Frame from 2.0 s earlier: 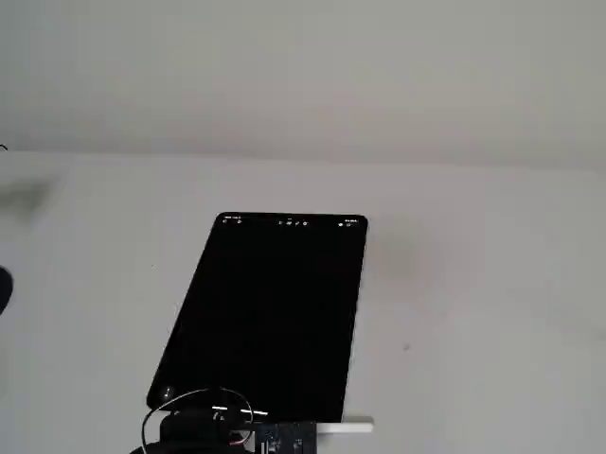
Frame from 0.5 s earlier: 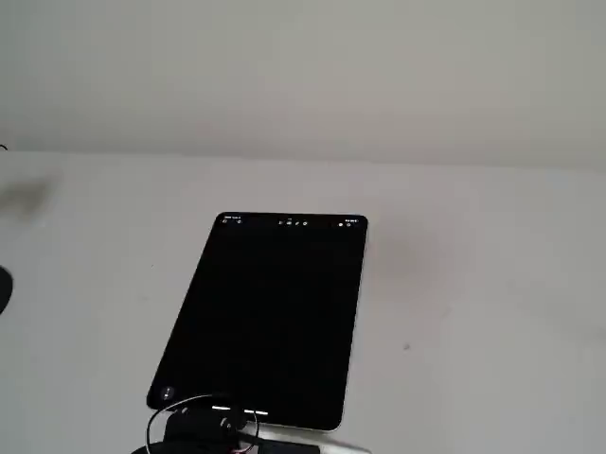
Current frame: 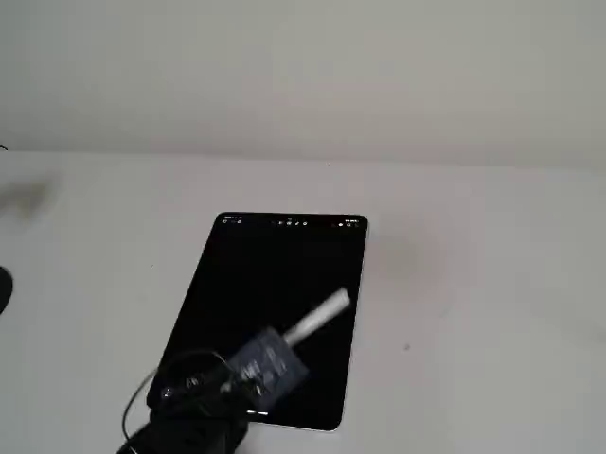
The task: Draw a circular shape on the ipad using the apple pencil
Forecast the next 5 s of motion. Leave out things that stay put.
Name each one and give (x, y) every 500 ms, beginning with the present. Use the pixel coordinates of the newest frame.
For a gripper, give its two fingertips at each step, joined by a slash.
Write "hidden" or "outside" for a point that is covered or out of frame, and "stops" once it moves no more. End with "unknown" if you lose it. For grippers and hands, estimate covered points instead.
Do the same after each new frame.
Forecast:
white Apple Pencil: (274, 350) (246, 263) (254, 230) (264, 230) (267, 230) (266, 231) (257, 229) (253, 236) (257, 239) (267, 226) (260, 224)
black robot gripper: (223, 380)/(229, 390) (225, 304)/(236, 309) (245, 273)/(256, 274) (259, 270)/(270, 270) (263, 268)/(274, 268) (262, 267)/(273, 267) (254, 268)/(265, 267) (249, 276)/(260, 276) (255, 282)/(266, 281) (265, 270)/(276, 269) (258, 266)/(269, 265)

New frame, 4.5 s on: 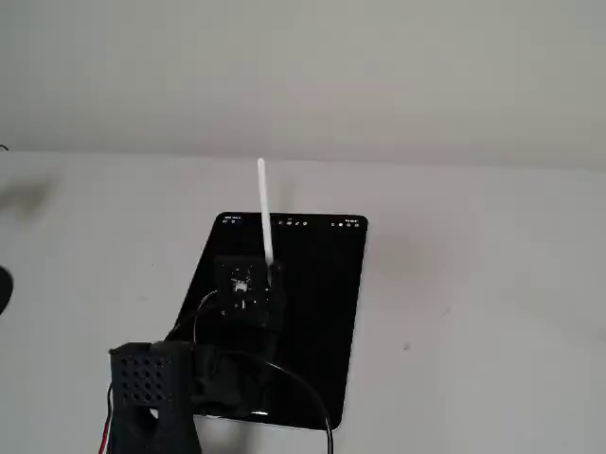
white Apple Pencil: (267, 226) (260, 224) (252, 222) (265, 238) (284, 258) (288, 310) (279, 383) (284, 428) stops
black robot gripper: (265, 270)/(276, 269) (258, 266)/(269, 265) (250, 263)/(262, 262) (243, 267)/(251, 271) (235, 274)/(240, 282) (224, 315)/(226, 327) (217, 381)/(218, 392) (223, 423)/(223, 434) stops

